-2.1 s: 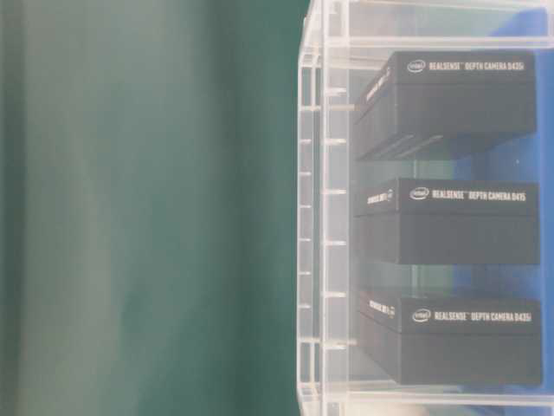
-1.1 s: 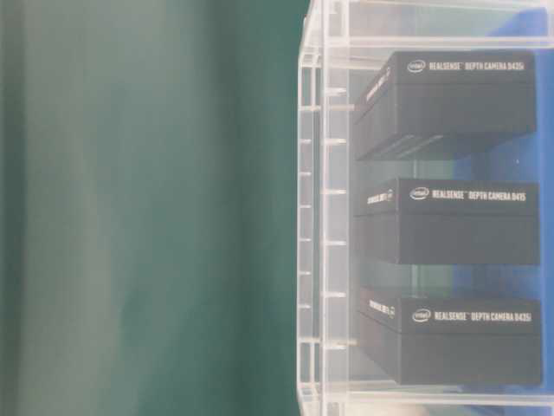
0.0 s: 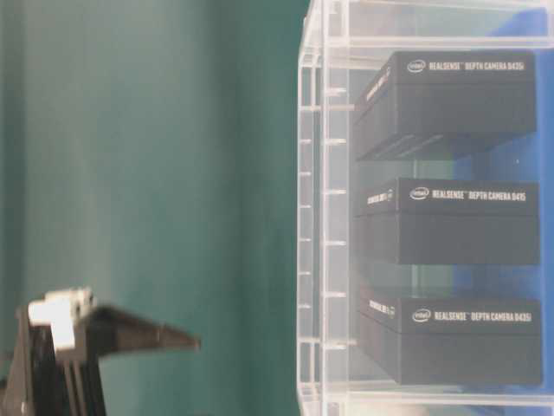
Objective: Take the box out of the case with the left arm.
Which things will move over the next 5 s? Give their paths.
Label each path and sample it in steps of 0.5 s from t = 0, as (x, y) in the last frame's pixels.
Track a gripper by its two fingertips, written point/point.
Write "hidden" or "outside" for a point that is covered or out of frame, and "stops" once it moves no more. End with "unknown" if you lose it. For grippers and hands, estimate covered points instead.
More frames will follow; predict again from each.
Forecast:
robot's left gripper: outside/(193, 338) (227, 307)/(211, 213) (240, 258)/(222, 164) (248, 257)/(232, 163) (248, 257)/(232, 162) (285, 254)/(271, 160) (305, 252)/(293, 157) (339, 263)/(331, 171) (370, 269)/(361, 180) (392, 271)/(385, 182) (397, 267)/(391, 183)

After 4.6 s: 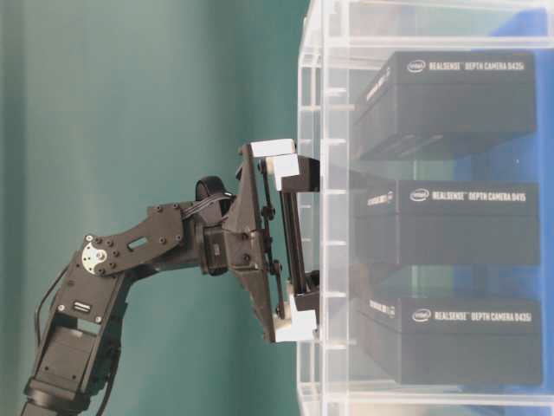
black RealSense D415 box: (448, 222) (448, 226) (438, 240) (337, 224) (208, 214) (189, 218) (190, 218) (190, 218) (189, 212) (187, 202) (150, 218)
robot's left gripper: (395, 270)/(388, 181) (397, 261)/(391, 190) (395, 271)/(391, 198) (287, 257)/(279, 184) (155, 258)/(138, 187) (151, 264)/(135, 192) (151, 265)/(135, 192) (149, 263)/(133, 190) (149, 263)/(133, 189) (139, 259)/(121, 166) (92, 301)/(64, 161)

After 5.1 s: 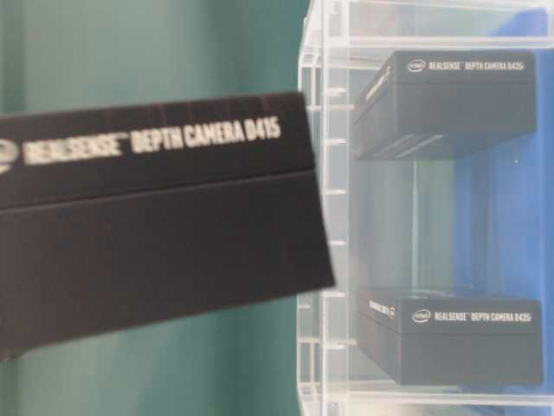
black RealSense D415 box: (143, 221) (211, 211) (370, 195) (514, 281) (532, 293) (538, 252) stops
robot's left gripper: (83, 309)/(53, 161) (63, 312)/(27, 154) (284, 274)/(251, 116) (536, 336)/(515, 184) outside outside/(549, 171) outside/(550, 162) (434, 252)/(375, 70) (345, 293)/(297, 116) outside/(238, 380) outside

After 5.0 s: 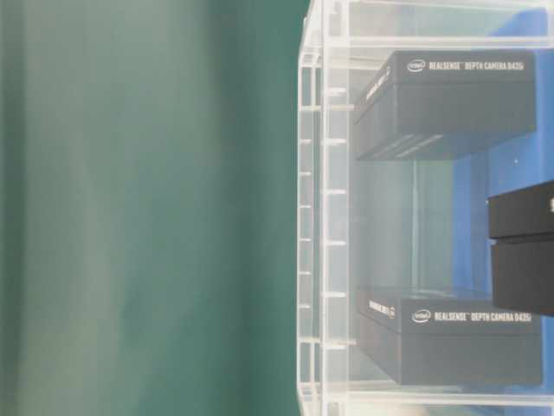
robot's left gripper: outside outside outside outside outside/(232, 407) (242, 368)/(225, 275) (240, 364)/(226, 270) (240, 365)/(227, 271) (240, 365)/(227, 271) (253, 372)/(243, 278) (301, 373)/(292, 281)

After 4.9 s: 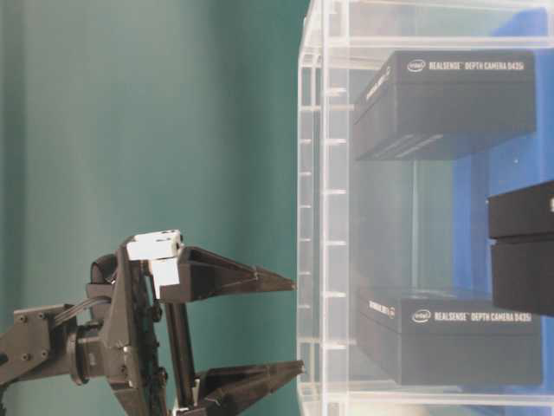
black RealSense D435i box: (450, 335) (450, 335) (450, 335) (450, 335) (450, 334) (449, 334) (431, 332) (279, 340) (186, 345) (168, 345) (164, 345)
robot's left gripper: (296, 370)/(287, 278) (331, 367)/(324, 274) (355, 382)/(350, 288) (391, 371)/(386, 279) (398, 368)/(390, 276) (397, 358)/(389, 283) (385, 366)/(379, 289) (232, 366)/(220, 288) (144, 377)/(128, 298) (139, 375)/(122, 296) (139, 377)/(122, 298)

